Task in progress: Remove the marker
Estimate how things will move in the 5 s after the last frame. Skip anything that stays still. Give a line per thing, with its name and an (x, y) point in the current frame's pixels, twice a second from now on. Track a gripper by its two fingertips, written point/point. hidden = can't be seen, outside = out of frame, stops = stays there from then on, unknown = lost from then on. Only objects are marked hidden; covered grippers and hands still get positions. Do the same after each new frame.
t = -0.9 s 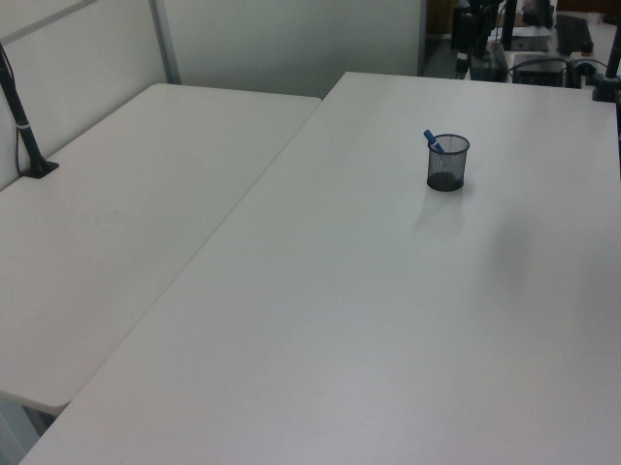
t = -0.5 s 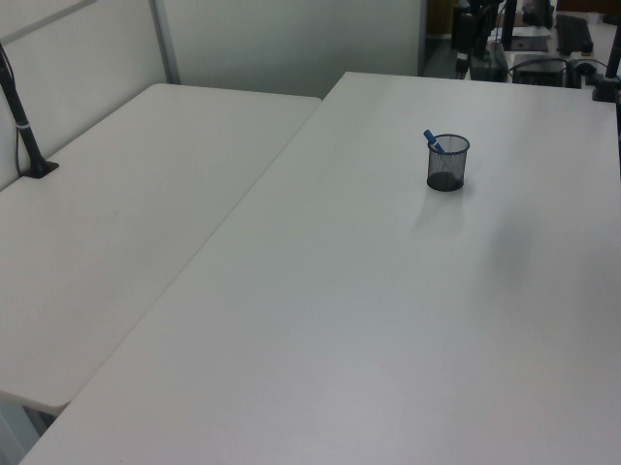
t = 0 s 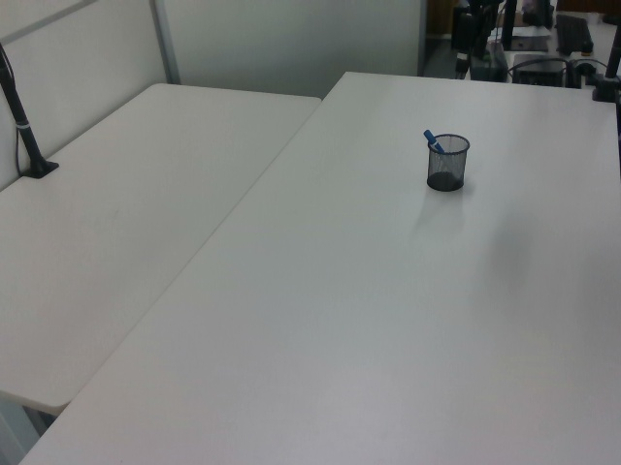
blue and white marker: (442, 154) (442, 154) (442, 154) (442, 154) (442, 154) (443, 154) (448, 130) (458, 95) (468, 107) (459, 173) (437, 219)
gripper: (476, 56)/(461, 71) (476, 56)/(473, 74) (449, 81)/(444, 102) (435, 103)/(429, 125) (431, 124)/(427, 142) (425, 136)/(424, 140) (426, 123)/(425, 127) (440, 54)/(437, 57) (452, 77)/(449, 80) (440, 149)/(438, 152) (410, 201)/(407, 206)

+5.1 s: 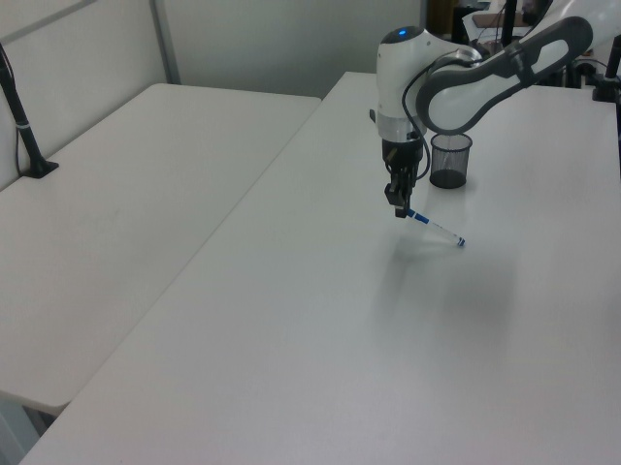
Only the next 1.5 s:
gripper: (404, 210)/(402, 214) (396, 220)/(392, 228) (397, 188)/(382, 212) (440, 104)/(420, 125)

